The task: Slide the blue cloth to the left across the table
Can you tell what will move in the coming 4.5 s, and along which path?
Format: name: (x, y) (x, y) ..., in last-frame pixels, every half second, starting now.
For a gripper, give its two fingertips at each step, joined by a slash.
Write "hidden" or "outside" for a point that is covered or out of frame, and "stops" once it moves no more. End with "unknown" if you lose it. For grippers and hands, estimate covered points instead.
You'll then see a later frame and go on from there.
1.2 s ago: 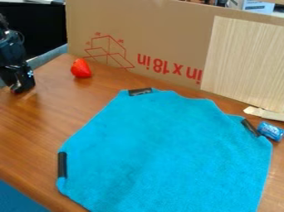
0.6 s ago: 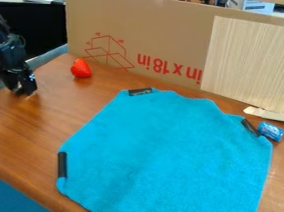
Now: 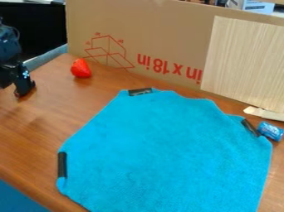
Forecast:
blue cloth: (166, 161) (166, 161) (166, 161) (166, 161) (166, 161) (152, 156) (132, 150) (113, 144) (104, 144) (104, 144)
small blue gum container: (271, 131) (271, 131) (271, 131) (271, 131) (271, 131) (272, 130) (274, 127) (276, 124) stops
black robot gripper: (4, 87)/(25, 93) (23, 108)/(43, 117) (51, 122)/(71, 133) (83, 131)/(106, 144) (97, 138)/(121, 152) (89, 134)/(111, 145) (72, 128)/(93, 136) (55, 122)/(76, 128) (47, 124)/(68, 128) (47, 114)/(68, 115)

